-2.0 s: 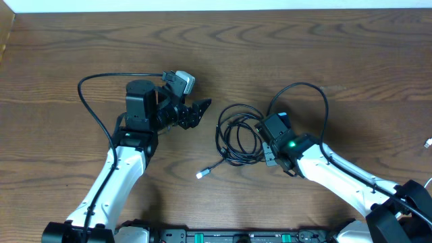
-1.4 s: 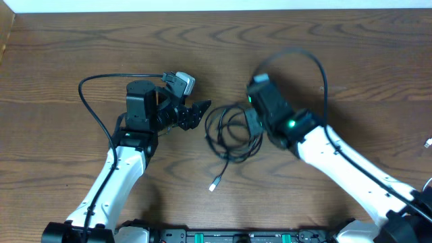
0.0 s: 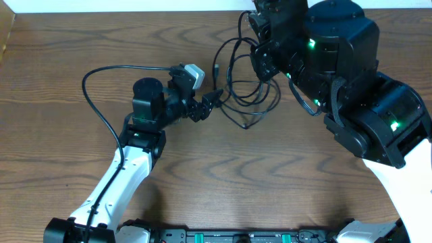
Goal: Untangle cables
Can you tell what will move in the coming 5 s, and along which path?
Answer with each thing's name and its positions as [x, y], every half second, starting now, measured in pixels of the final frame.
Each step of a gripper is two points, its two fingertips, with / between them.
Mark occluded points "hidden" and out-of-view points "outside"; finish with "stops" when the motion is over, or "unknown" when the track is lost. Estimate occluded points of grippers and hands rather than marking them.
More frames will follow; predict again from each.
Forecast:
black cable with silver plugs: [246, 82] [244, 82] [236, 82] [231, 73] [329, 103] [399, 117] [293, 125] [265, 127] stops
thin all-black cable: [248, 78] [247, 78] [240, 79] [251, 67] [354, 81] [404, 97] [290, 105] [270, 108] [277, 109] stops
robot's left gripper: [205, 75]/[222, 90] [211, 74]/[215, 78] [206, 71]/[207, 72] [131, 63]/[133, 63] [48, 85]/[49, 85] [101, 67]/[102, 67] [186, 72]/[187, 72] [188, 75]/[208, 86] [175, 73]/[197, 82] [173, 79]/[194, 88] [173, 80]/[194, 89]
robot's right gripper: [253, 18]/[253, 18] [246, 23]/[246, 23] [249, 29]/[249, 29] [303, 29]/[303, 29] outside [419, 26]/[419, 26] [326, 27]/[326, 27] [292, 73]/[331, 59] [261, 96]/[296, 86] [266, 109]/[298, 102] [247, 114]/[272, 105]

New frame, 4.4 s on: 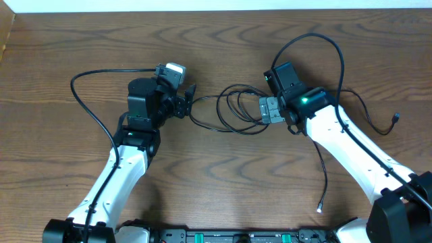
black cable with silver plugs: [265, 127] [265, 127] [265, 127] [266, 131] [264, 133] [249, 131] [245, 131] [238, 130] stops
thin all-black cable: [277, 109] [277, 109] [277, 109] [279, 113] [281, 117] [266, 114] [261, 113] [257, 115] stops
robot's left gripper: [173, 76]/[194, 86] [173, 80]/[194, 89] [173, 80]/[194, 89] [173, 80]/[194, 89] [173, 82]/[194, 91] [184, 84]/[204, 95] [187, 83]/[208, 94] [138, 78]/[162, 83] stops
robot's right gripper: [267, 108]/[300, 101] [252, 113]/[279, 106] [237, 125]/[259, 113] [248, 127]/[249, 127] [248, 127]/[248, 127] [243, 96]/[243, 96] [231, 114]/[252, 100] [227, 112]/[244, 102] [221, 118]/[238, 108] [210, 123]/[225, 111] [214, 126]/[224, 118]

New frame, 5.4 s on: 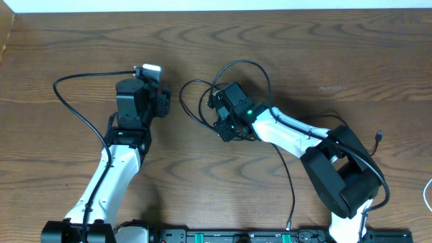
black cable with silver plugs: [240, 130] [225, 124] [224, 120] [224, 121] [224, 121] [223, 116] [213, 102] [200, 107] [211, 108] [226, 114] [233, 120]
thin all-black cable: [258, 115] [245, 106] [243, 101] [243, 102] [243, 103] [251, 99] [278, 85] [283, 82] [289, 80] [292, 76] [293, 76]
robot's left gripper: [140, 81]/[164, 86] [173, 84]/[192, 92] [180, 85]/[203, 96] [178, 78]/[202, 93] [189, 85]/[196, 92] [177, 77]/[178, 78] [122, 68]/[123, 68] [102, 70]/[103, 70] [139, 69]/[140, 69] [176, 94]/[188, 102] [195, 133]/[202, 140]
robot's right gripper: [220, 126]/[220, 126] [214, 97]/[214, 97] [215, 95]/[215, 95] [213, 96]/[213, 96] [214, 99]/[214, 99] [230, 94]/[230, 94] [306, 73]/[306, 73] [349, 70]/[349, 70] [340, 64]/[340, 64] [335, 65]/[335, 65] [333, 65]/[333, 65]

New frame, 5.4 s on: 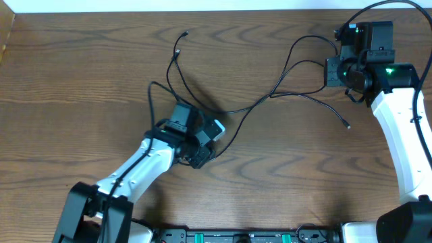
robot's left gripper: [204, 144]/[213, 156] [204, 141]/[212, 154] [207, 133]/[215, 146] [208, 134]/[216, 147] [209, 149]/[214, 159] [216, 155]/[223, 164] [215, 145]/[222, 156] [223, 128]/[230, 139] [187, 65]/[194, 69] [131, 65]/[138, 65] [131, 66]/[138, 66]
robot's right gripper: [332, 67]/[332, 67] [332, 68]/[332, 68] [334, 67]/[334, 67] [316, 70]/[352, 67] [317, 71]/[354, 68] [327, 69]/[366, 69] [328, 71]/[366, 72] [323, 72]/[361, 73] [283, 114]/[315, 109] [231, 149]/[255, 130] [228, 147]/[237, 118]

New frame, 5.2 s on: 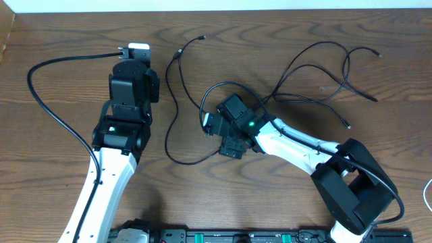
black cable with silver plugs: [233, 120] [233, 120] [238, 115] [246, 88] [351, 88] hidden [419, 182] [415, 184] [409, 187] [403, 190] [402, 190]
thin all-black cable: [296, 80] [296, 80] [298, 87] [300, 97] [300, 103] [302, 105] stops
robot's left gripper: [130, 66]/[138, 66] [130, 66]/[138, 66] [129, 66]/[140, 66] [129, 66]/[140, 66] [130, 66]/[141, 67] [130, 67]/[141, 68] [130, 68]/[141, 69] [132, 69]/[142, 70] [140, 68]/[151, 69] stops
robot's right gripper: [223, 149]/[230, 119] [222, 159]/[229, 129] [224, 142]/[224, 142] [236, 77]/[236, 77] [408, 30]/[408, 30] outside outside outside outside [346, 101]/[384, 104] [338, 116]/[374, 106]

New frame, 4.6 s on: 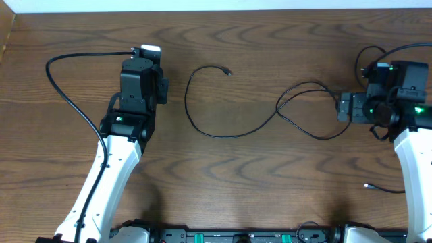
black cable with silver plugs: [402, 190] [402, 190] [402, 190] [403, 186] [407, 178] [411, 170] [413, 165] stops
thin all-black cable: [302, 106] [302, 106] [303, 106] [317, 108] [345, 115] [374, 122] [394, 128] [400, 128] [378, 128] [366, 126] [361, 125]
robot's right gripper: [338, 104]/[375, 104] [337, 119]/[371, 109] [333, 120]/[348, 115] [371, 91]/[371, 91] outside outside outside outside outside outside outside

